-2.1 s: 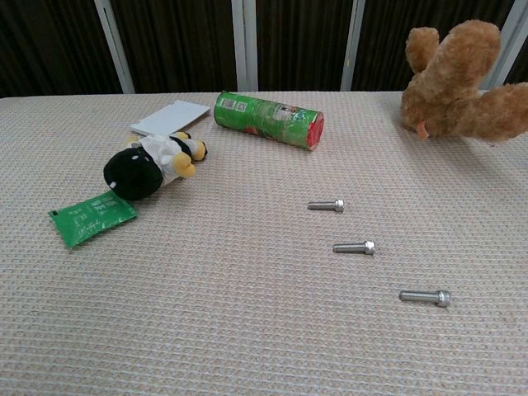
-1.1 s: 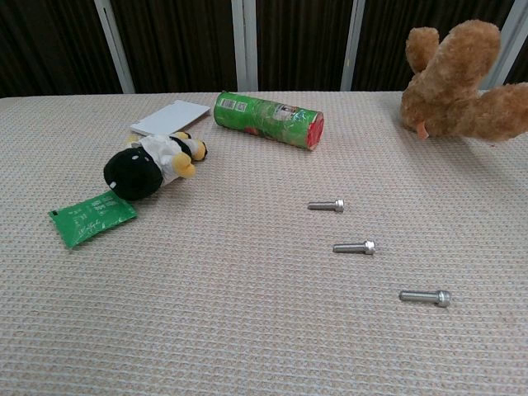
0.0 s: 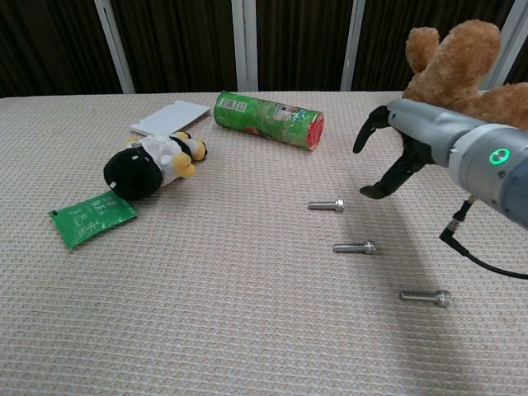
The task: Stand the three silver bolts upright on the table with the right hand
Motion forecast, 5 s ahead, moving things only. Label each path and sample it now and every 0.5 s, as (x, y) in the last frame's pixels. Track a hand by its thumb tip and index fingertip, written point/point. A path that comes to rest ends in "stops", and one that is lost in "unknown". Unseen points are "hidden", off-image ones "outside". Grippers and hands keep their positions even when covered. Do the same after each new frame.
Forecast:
silver bolt: (327, 205) (327, 205) (327, 205) (327, 205) (327, 205) (327, 206) (329, 208) (333, 209) (322, 200) (311, 192) (309, 190)
right robot hand: (361, 191)/(356, 152) (348, 200)/(349, 173) (323, 202)/(326, 180) (312, 209)/(317, 190) (308, 214)/(315, 198) (307, 213)/(314, 200) (309, 213)/(317, 203) (313, 213)/(320, 204) (304, 199)/(312, 191) (299, 188)/(307, 179) (299, 185)/(307, 176)

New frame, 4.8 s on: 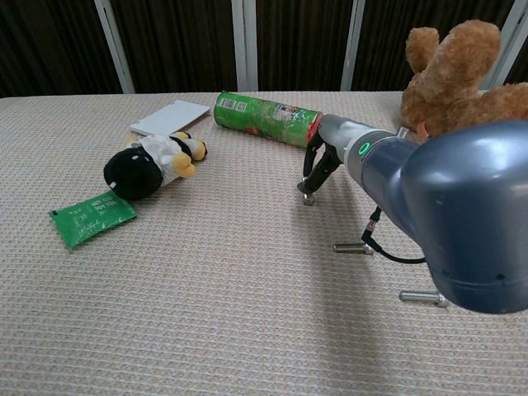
silver bolt: (355, 247) (355, 247) (355, 247) (355, 247) (355, 247) (355, 247) (355, 247) (355, 249) (354, 249) (352, 249) (344, 241)
right robot hand: (298, 186)/(306, 177) (301, 184)/(308, 175) (307, 188)/(310, 175) (328, 198)/(324, 169) (341, 228)/(333, 195) (346, 252)/(340, 224) (341, 257)/(338, 238) (343, 259)/(344, 242) (342, 255)/(346, 244) (340, 254)/(345, 245) (333, 244)/(338, 234)

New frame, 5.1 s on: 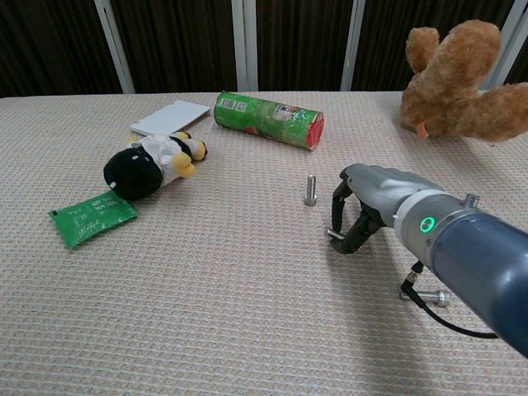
silver bolt: (342, 238) (336, 229) (334, 229) (331, 230) (328, 230) (324, 232) stops
right robot hand: (332, 242)/(337, 232) (327, 231)/(332, 220) (324, 230)/(330, 220) (322, 231)/(328, 220) (321, 229)/(327, 219) (322, 227)/(327, 219) (321, 229)/(324, 219) (324, 231)/(322, 214) (362, 253)/(355, 229) (391, 279)/(383, 255) (400, 293)/(395, 271)

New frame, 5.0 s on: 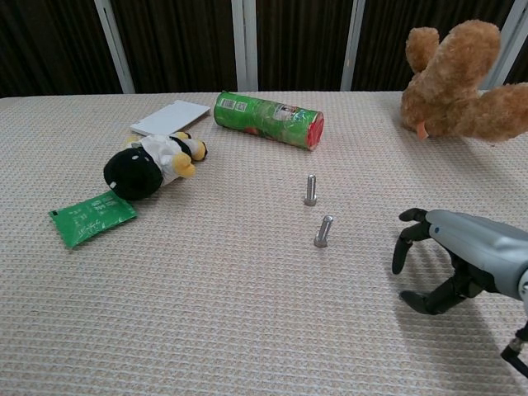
silver bolt: (426, 297) (426, 297) (426, 297) (426, 297) (424, 297) (416, 292) (401, 281) (389, 274) (382, 270) stops
right robot hand: (401, 294)/(396, 272) (405, 298)/(401, 280) (407, 303)/(405, 287) (408, 304)/(408, 290) (405, 300)/(408, 291) (397, 293)/(401, 282) (386, 280)/(389, 268) (382, 273)/(385, 260) stops

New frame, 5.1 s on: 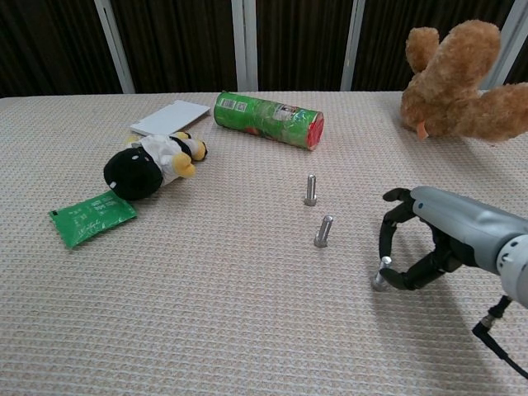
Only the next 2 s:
right robot hand: (381, 271)/(384, 259) (383, 273)/(383, 260) (397, 276)/(389, 251) outside outside

